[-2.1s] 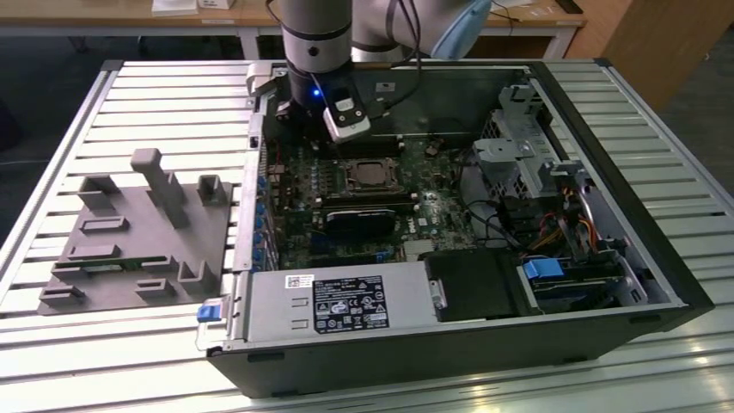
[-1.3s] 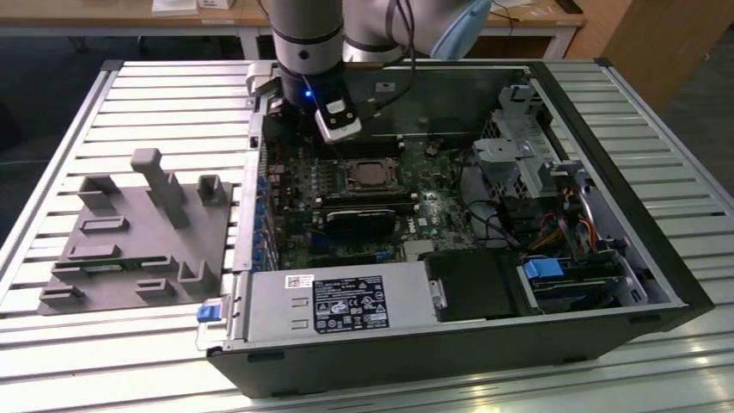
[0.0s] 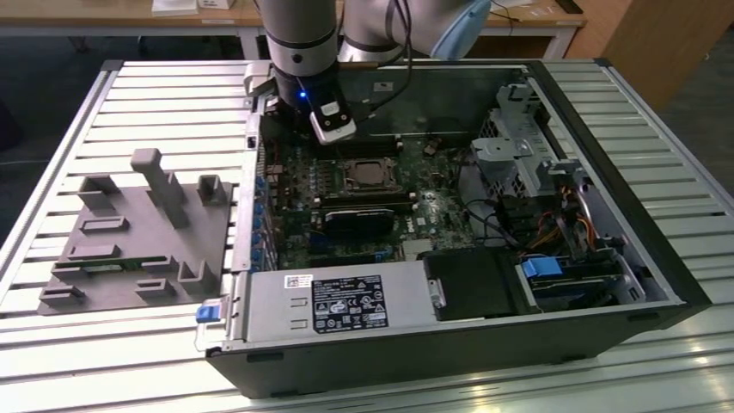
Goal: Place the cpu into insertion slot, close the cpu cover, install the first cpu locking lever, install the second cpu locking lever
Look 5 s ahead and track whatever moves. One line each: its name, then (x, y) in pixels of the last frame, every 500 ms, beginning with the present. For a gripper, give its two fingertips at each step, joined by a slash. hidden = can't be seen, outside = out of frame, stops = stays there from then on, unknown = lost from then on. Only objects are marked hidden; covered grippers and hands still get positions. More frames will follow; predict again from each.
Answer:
metal CPU locking lever: (333, 142) (334, 141) (336, 140) (344, 139) (354, 141) (363, 148) stops
gripper: (318, 150)/(317, 150) (320, 150)/(319, 150) (326, 150)/(326, 150) (334, 150)/(333, 150) (342, 149)/(342, 149) (350, 149)/(350, 149) (352, 149)/(351, 149) (354, 149)/(354, 149) (359, 150)/(359, 150) (362, 150)/(362, 150) (367, 150)/(367, 150)

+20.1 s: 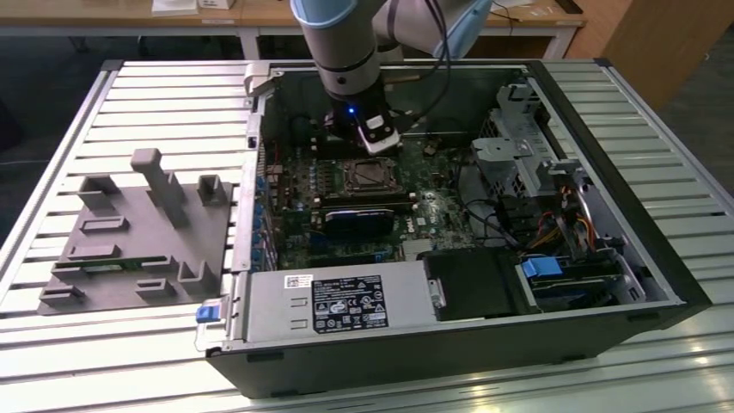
gripper: (373, 156)/(372, 156) (373, 156)/(373, 156) (374, 158)/(374, 158) (375, 159)/(374, 159) (373, 160)/(372, 160) (371, 162)/(371, 162) (372, 164)/(372, 164) (372, 167)/(372, 167) (372, 171)/(372, 171) stops

